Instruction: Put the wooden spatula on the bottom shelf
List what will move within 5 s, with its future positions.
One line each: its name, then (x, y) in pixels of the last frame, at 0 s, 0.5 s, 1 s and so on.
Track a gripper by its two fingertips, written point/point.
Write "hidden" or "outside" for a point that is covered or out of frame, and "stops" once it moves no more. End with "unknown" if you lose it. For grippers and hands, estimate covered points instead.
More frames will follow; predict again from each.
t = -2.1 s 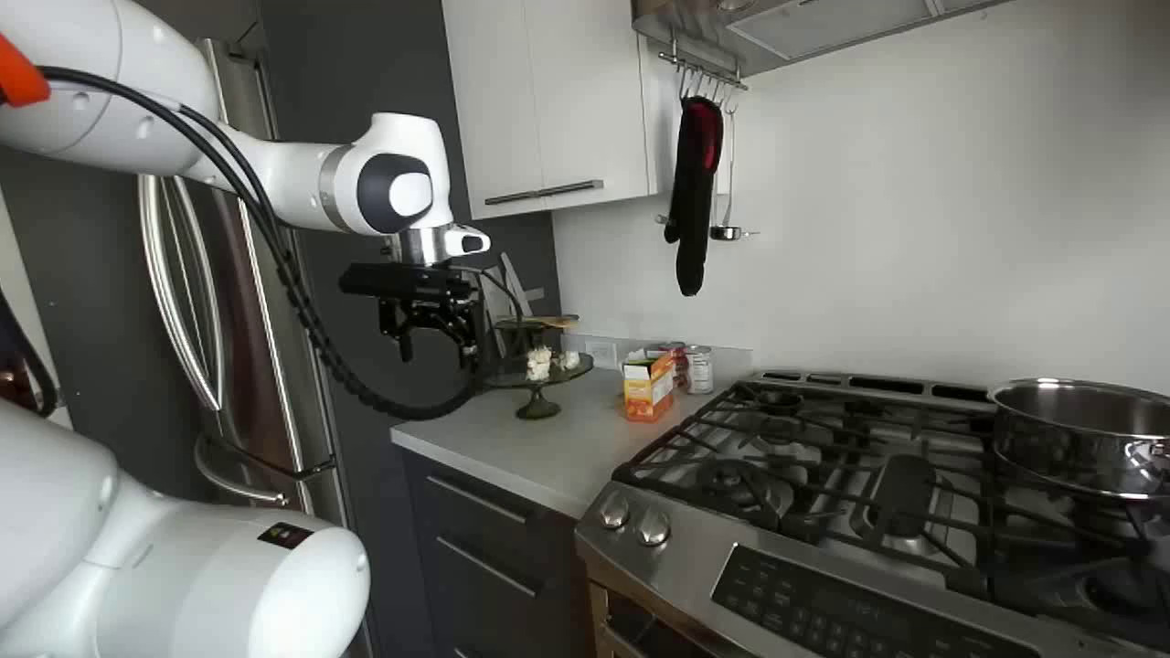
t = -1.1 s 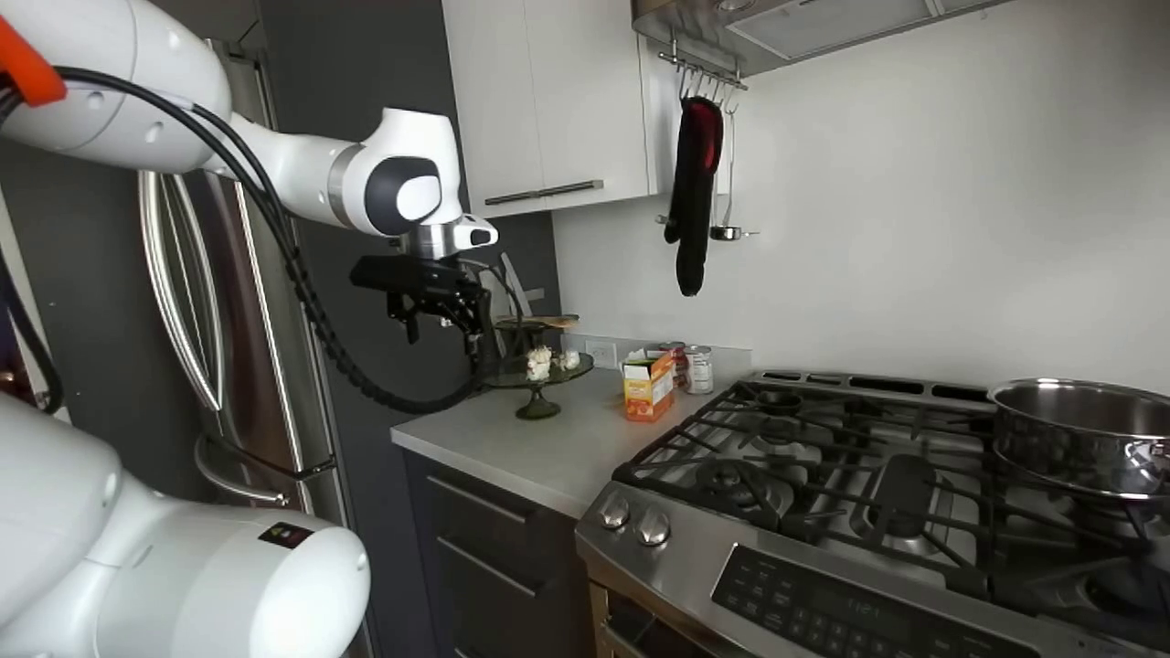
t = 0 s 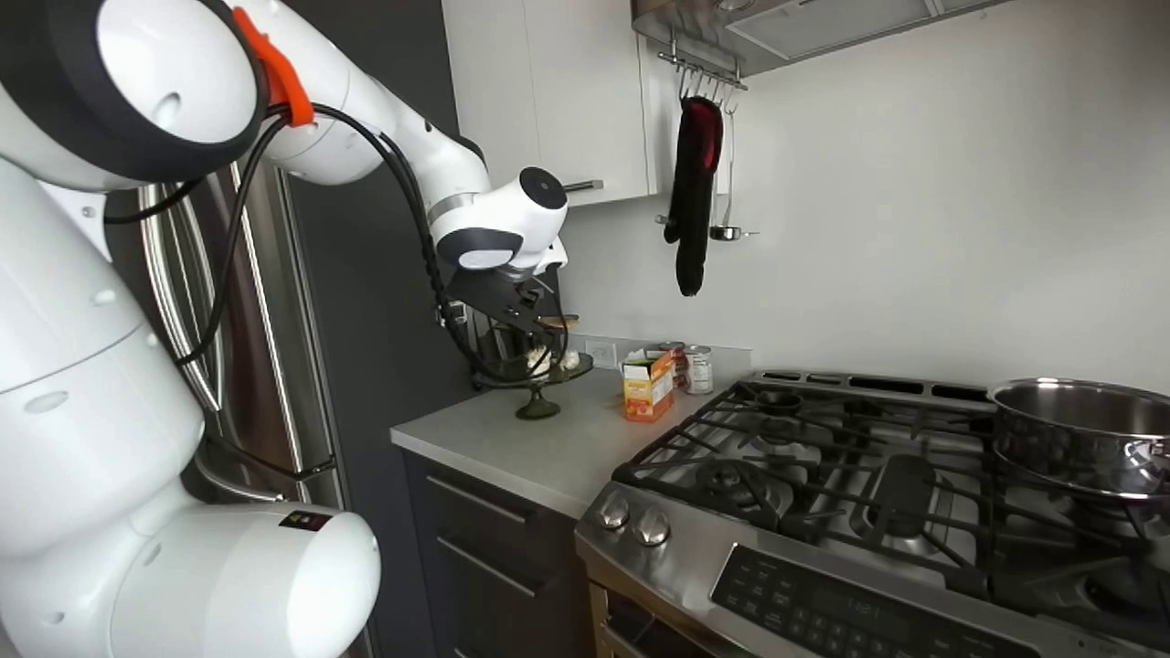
wooden spatula: (550, 320) (550, 320) (550, 320) (550, 320) (550, 320) (550, 320) (550, 320) (550, 320) (546, 313) (534, 297) (510, 292)
gripper: (509, 320)/(467, 299) (521, 318)/(483, 292) (547, 323)/(520, 290) (561, 330)/(542, 296) (572, 336)/(557, 301) (569, 337)/(560, 301) (568, 330)/(564, 302) (569, 321)/(567, 307) (567, 308)/(566, 304) (564, 294)/(564, 291) (547, 289)/(547, 286)

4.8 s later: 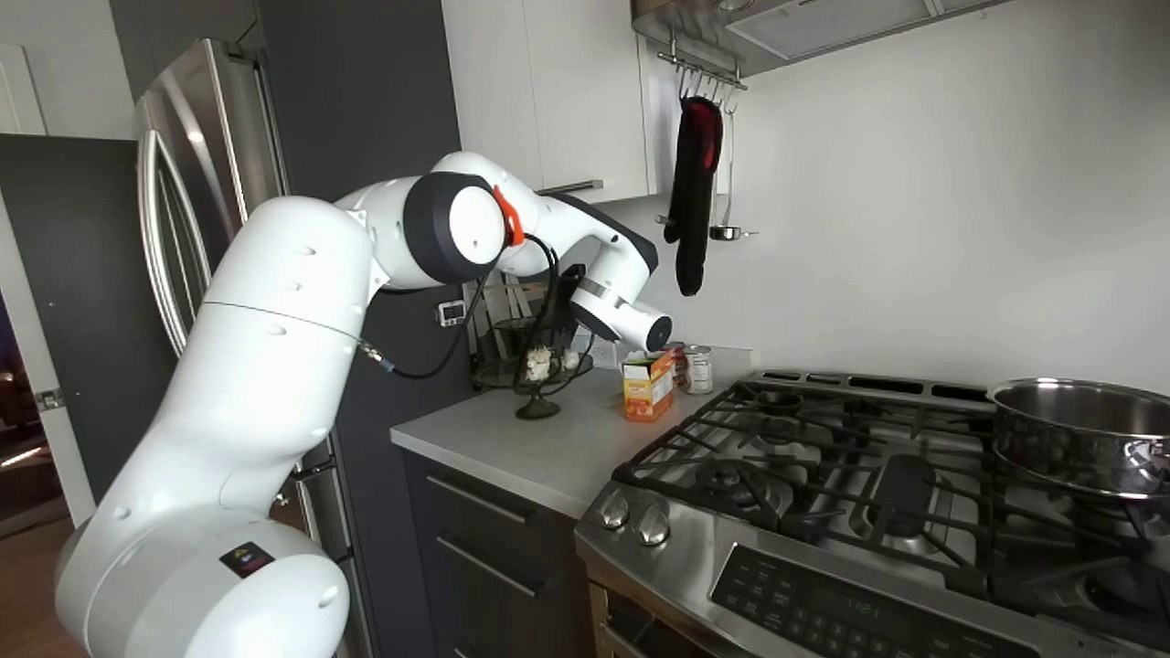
wooden spatula: (523, 289) (491, 297) (482, 315) (478, 320) (473, 332) hidden hidden hidden hidden hidden hidden
gripper: (554, 288)/(554, 285) (538, 296)/(538, 293) (528, 318)/(529, 315) (522, 324)/(522, 320) (511, 332)/(511, 329) (507, 352)/(508, 349) (526, 366)/(526, 363) (531, 368)/(531, 365) (512, 373)/(512, 370) (521, 373)/(522, 370) (520, 381)/(523, 367)

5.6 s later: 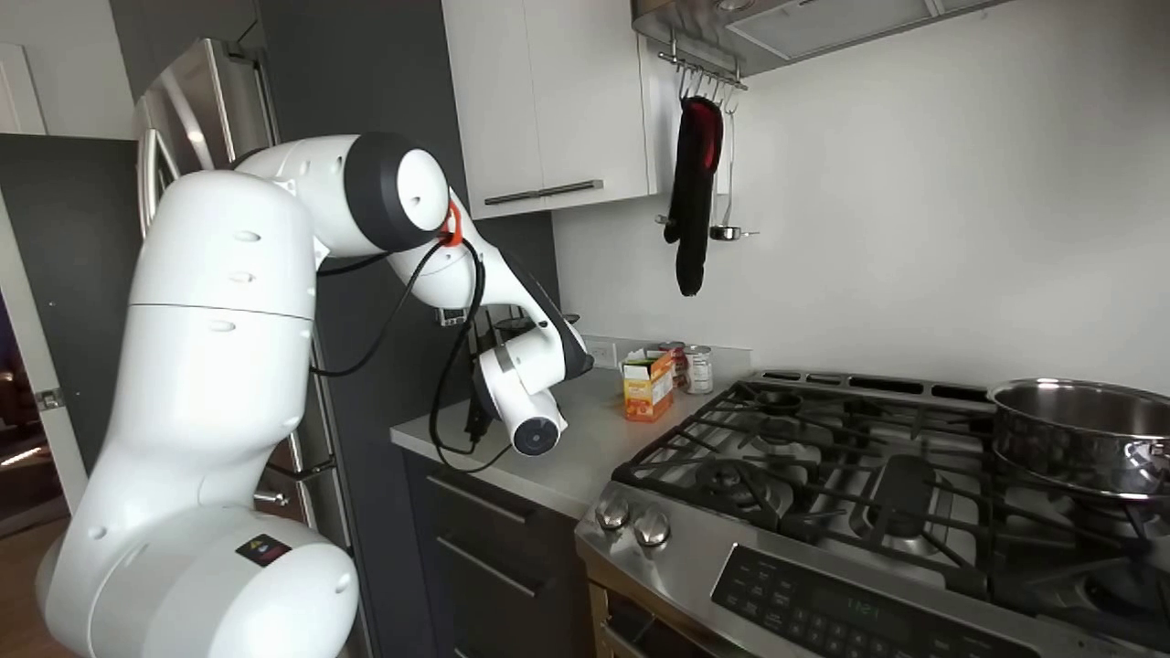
gripper: (518, 379)/(521, 363) (524, 377)/(525, 362) (518, 381)/(518, 364) (517, 386)/(516, 361) (521, 387)/(518, 355) (525, 396)/(519, 357) (536, 408)/(528, 368) (520, 423)/(504, 386) (505, 467)/(481, 434) (498, 442)/(465, 417) (495, 418)/(460, 394)

